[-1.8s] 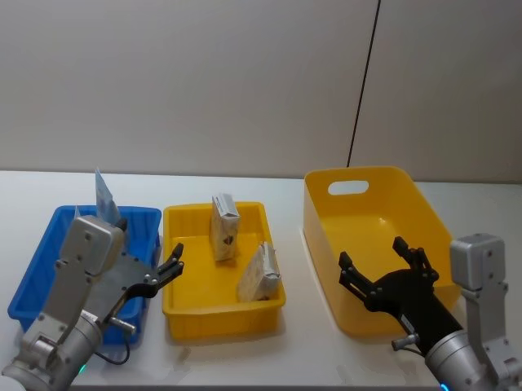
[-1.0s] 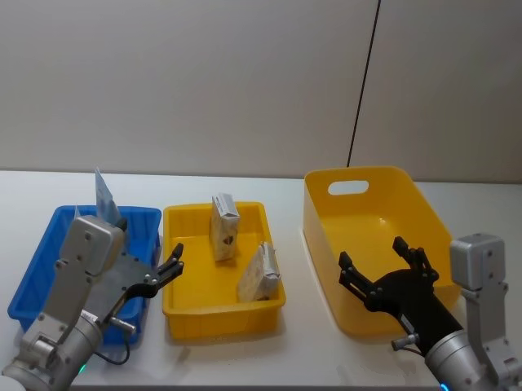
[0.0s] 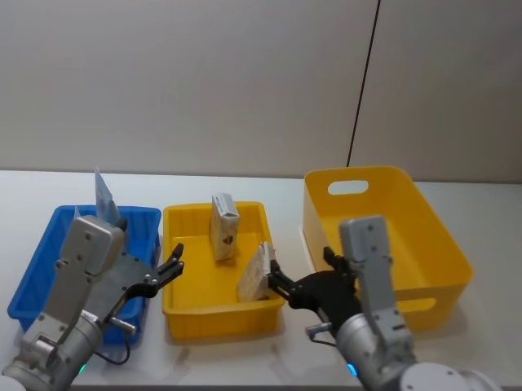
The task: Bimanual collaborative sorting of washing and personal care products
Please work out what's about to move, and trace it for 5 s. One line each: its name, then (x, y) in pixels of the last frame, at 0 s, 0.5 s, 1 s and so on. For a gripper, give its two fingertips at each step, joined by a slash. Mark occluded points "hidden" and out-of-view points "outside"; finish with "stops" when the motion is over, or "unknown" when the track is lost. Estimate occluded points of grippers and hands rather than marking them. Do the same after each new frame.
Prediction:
white patterned soap pack: (259, 275) (259, 275) (259, 275) (259, 275) (257, 275) (253, 273) (250, 264) (248, 248) (254, 218) (294, 189) (333, 187)
robot's right gripper: (272, 263)/(323, 250) (249, 268)/(299, 258) (240, 269)/(288, 260) (232, 270)/(279, 261) (223, 274)/(269, 264) (223, 274)/(265, 265) (236, 271)/(256, 267) (236, 256)/(254, 252) (241, 213)/(259, 208) (288, 179)/(307, 176) (330, 186)/(348, 183)

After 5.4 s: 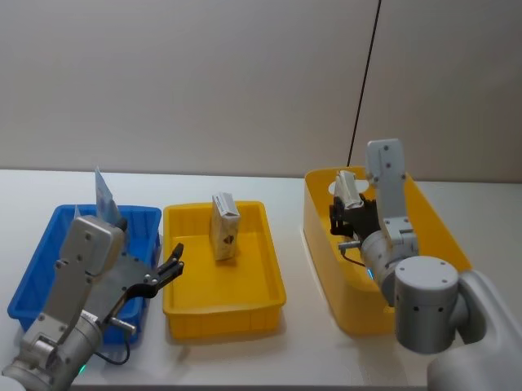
white patterned soap pack: (346, 200) (367, 268) (375, 271) (383, 275) stops
light blue and white cleanser tube: (87, 266) (87, 266) (87, 266) (87, 266) (87, 266) (87, 266) (87, 266) (84, 265) (80, 263) (83, 253) (94, 229)
robot's left gripper: (126, 222)/(179, 248) (126, 222)/(179, 248) (124, 221)/(177, 248) (97, 223)/(152, 246) (61, 229)/(118, 246) (48, 235)/(104, 248) (53, 237)/(106, 246) (62, 243)/(100, 248) (71, 248)/(87, 250) (80, 236)/(93, 238) (83, 211)/(97, 215)
robot's right gripper: (338, 199)/(356, 196) (330, 203)/(370, 195) (320, 197)/(369, 187) (318, 195)/(368, 184) stops

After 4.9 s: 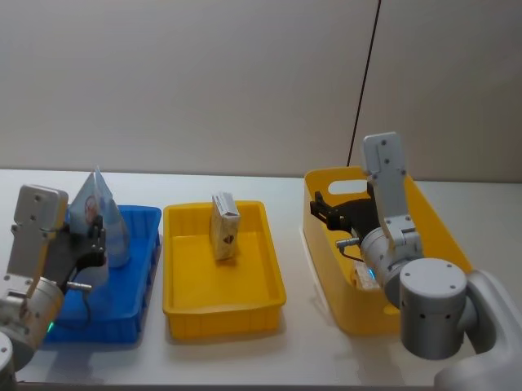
light blue and white cleanser tube: (88, 232) (118, 215) (149, 197) (188, 183) (210, 180) (215, 178) stops
robot's left gripper: (83, 215)/(97, 219) (97, 196)/(111, 201) (141, 177)/(154, 184) (191, 168)/(202, 176) (210, 164)/(222, 174) (216, 163)/(228, 173) stops
robot's right gripper: (317, 194)/(367, 183) (317, 194)/(367, 183) (317, 194)/(367, 183) (317, 194)/(367, 183) (315, 195)/(365, 183) (302, 203)/(350, 188) (281, 223)/(326, 199) (255, 241)/(296, 206) (240, 235)/(278, 196) (229, 230)/(263, 188) (214, 226)/(247, 184)

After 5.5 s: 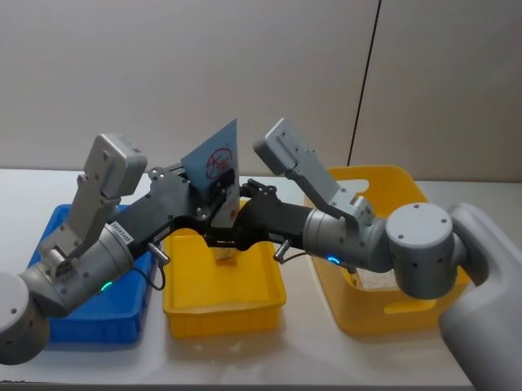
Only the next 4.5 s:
light blue and white cleanser tube: (218, 178) (216, 182) (218, 182) (232, 170) (256, 166) (294, 169) (334, 172) (368, 191) (366, 239) (366, 239)
robot's left gripper: (219, 162)/(230, 173) (217, 159)/(234, 174) (208, 150)/(245, 184) (204, 148)/(248, 187) stops
robot's right gripper: (194, 226)/(225, 188) (188, 221)/(209, 195) (188, 215)/(209, 190) (207, 200)/(226, 184) (244, 192)/(256, 186) (287, 186)/(296, 183) (327, 188)/(336, 187) (359, 199)/(381, 197) (359, 201)/(402, 199) (355, 197)/(402, 195)

